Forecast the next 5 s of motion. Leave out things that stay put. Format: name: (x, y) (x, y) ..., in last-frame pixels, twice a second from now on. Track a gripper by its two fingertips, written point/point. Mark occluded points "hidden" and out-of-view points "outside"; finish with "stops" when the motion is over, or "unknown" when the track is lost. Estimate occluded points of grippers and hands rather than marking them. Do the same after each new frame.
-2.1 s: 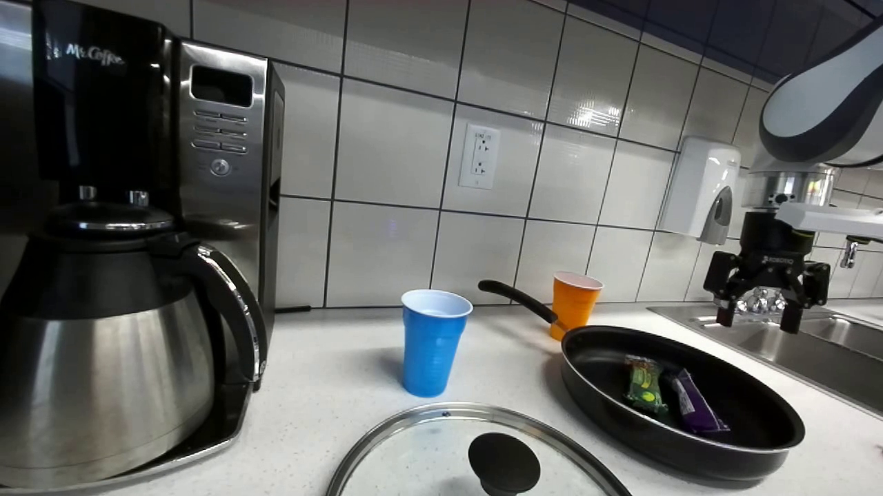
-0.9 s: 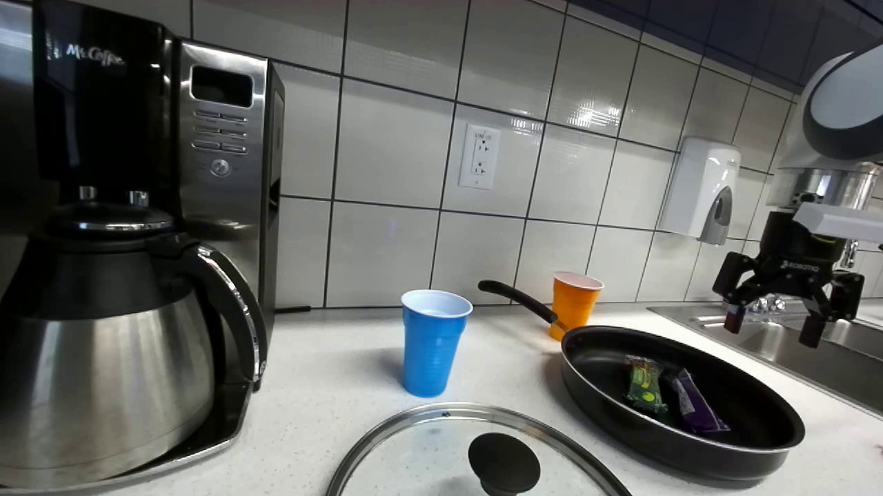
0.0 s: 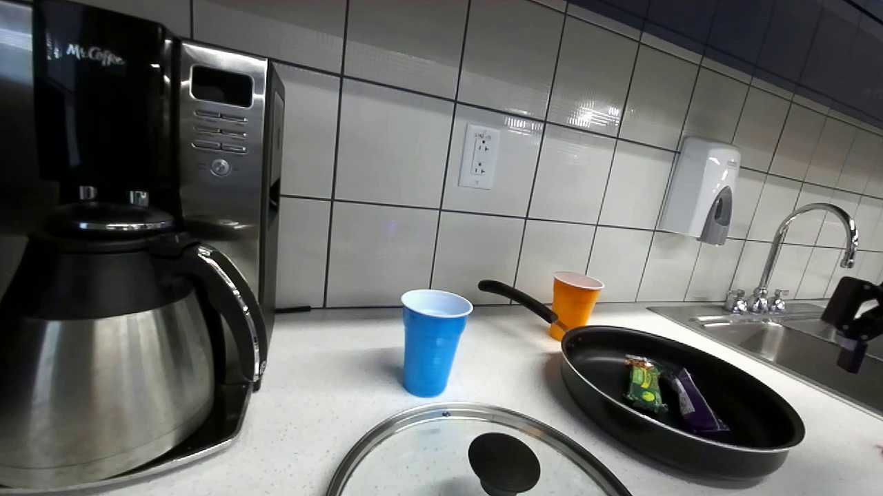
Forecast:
yellow snack packet: hidden hidden hidden hidden hidden hidden hidden hidden (799, 342) (709, 320) (651, 339)
gripper: outside/(851, 373) outside outside outside outside outside outside outside/(851, 388) (806, 337)/(777, 328) (713, 313)/(691, 306) (651, 333)/(635, 328)

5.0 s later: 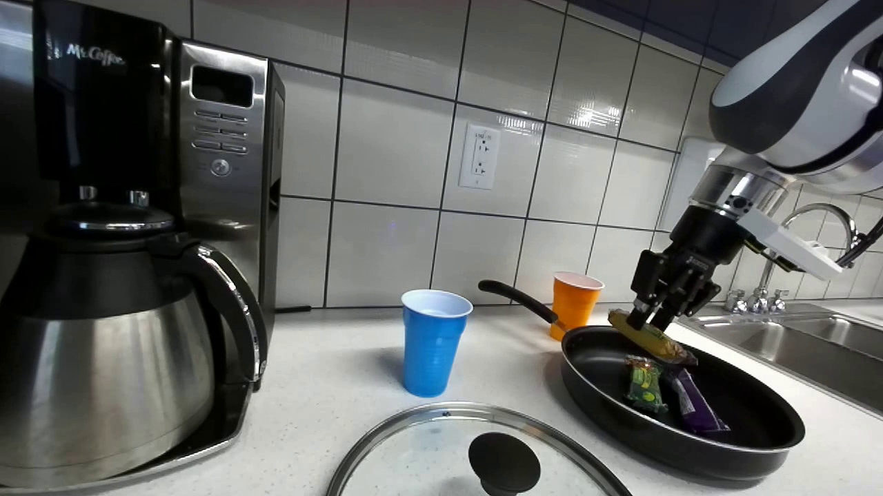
yellow snack packet: (651, 339) (637, 363) (625, 377) (608, 393) stops
gripper: (651, 333)/(635, 328) (637, 359)/(622, 355) (639, 365)/(619, 361) (657, 343)/(624, 335) (706, 337)/(679, 337) (783, 342)/(746, 345) (833, 343)/(785, 343) (835, 344)/(787, 344) (765, 318)/(725, 323) (664, 307)/(629, 317) (591, 302)/(557, 315)

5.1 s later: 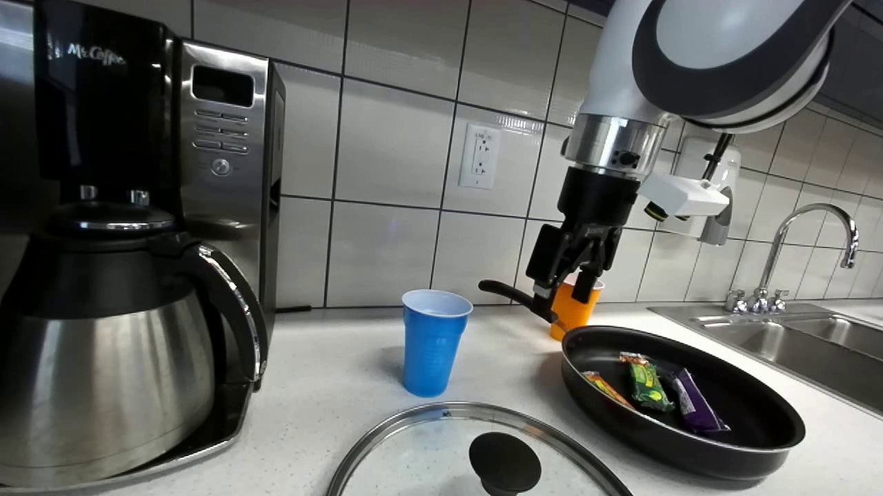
gripper: (575, 299)/(541, 314) (542, 284)/(510, 304) (530, 296)/(497, 321) (524, 348)/(490, 382) (522, 376)/(492, 421) (520, 397)/(495, 453) (521, 429)/(498, 495) (505, 420)/(480, 483) (502, 417)/(475, 480) (503, 418)/(476, 481) (511, 414)/(485, 473)

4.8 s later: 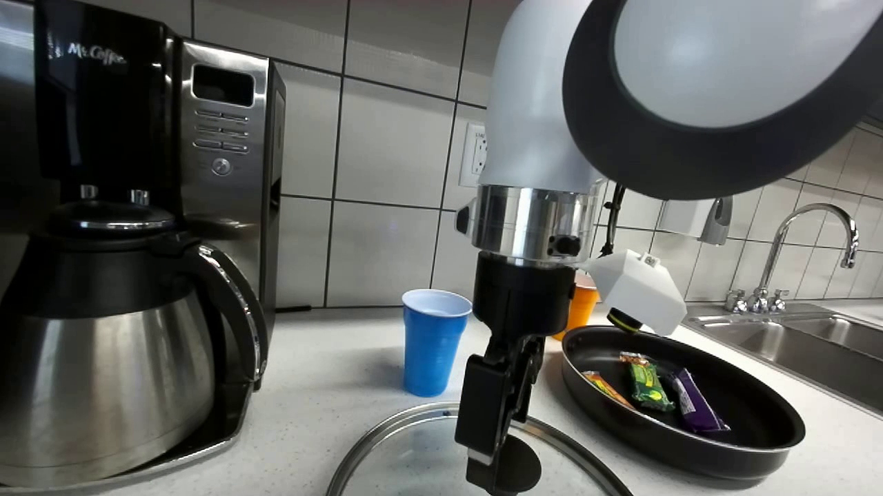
glass lid with black knob: (486, 482) (486, 482) (486, 482) (486, 482) (486, 482) (486, 482) (486, 483) (498, 480) (533, 462) (585, 451) (668, 444)
gripper: (509, 416)/(483, 476) (511, 413)/(485, 473) (506, 419)/(480, 481) (502, 424)/(476, 491) (507, 431)/outside (509, 439)/outside (508, 453)/outside (515, 449)/outside (541, 402)/(528, 446) (587, 386)/(577, 430) (673, 394)/(666, 436)

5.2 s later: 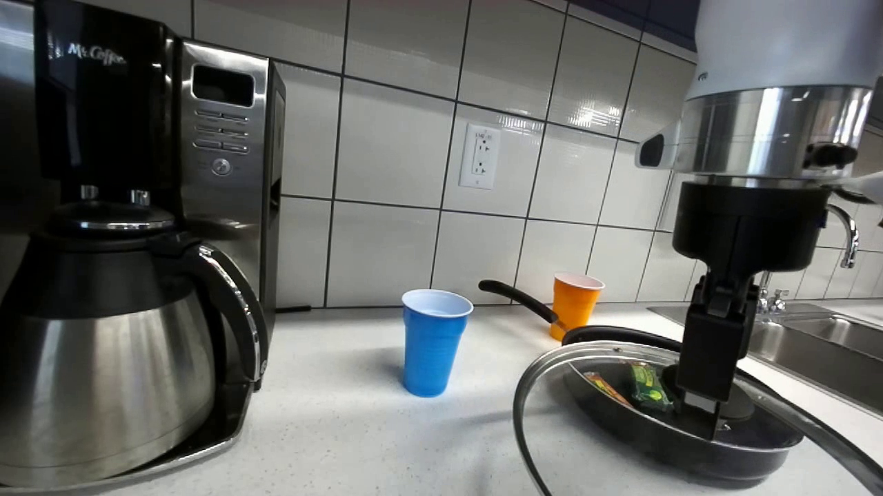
glass lid with black knob: (701, 441) (743, 421) (759, 406) (753, 391) (724, 373) (689, 368) (676, 372) (686, 377) (698, 382) stops
gripper: (699, 388)/(692, 426) (752, 370)/(740, 397) (771, 354)/(757, 373) (763, 334)/(749, 348) (726, 325)/(711, 335) (689, 323)/(675, 332) (675, 329)/(662, 338) (679, 332)/(666, 341) (693, 338)/(679, 347) stops

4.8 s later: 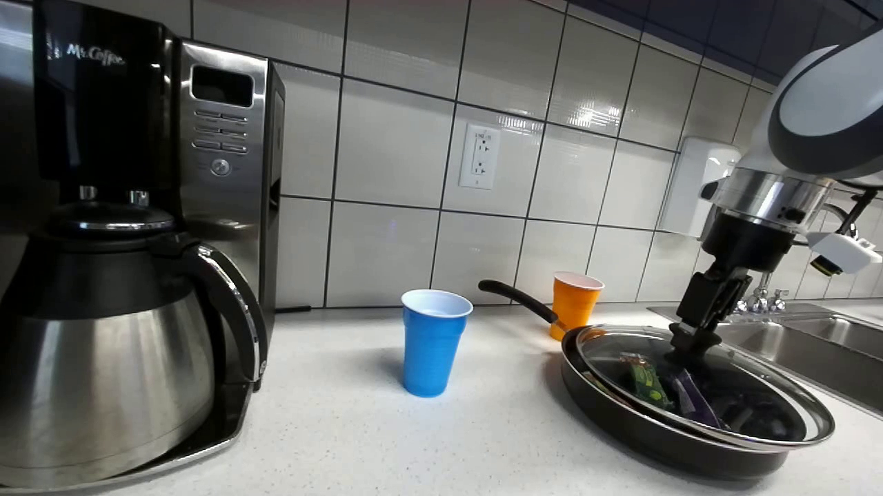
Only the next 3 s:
glass lid with black knob: (705, 384) (691, 379) (680, 380) stops
gripper: (695, 340)/(681, 349) (686, 336)/(672, 344) (672, 338)/(657, 347) (669, 326)/(651, 338) (670, 303)/(657, 322) (727, 308)/(716, 331) (811, 350)/(800, 377)

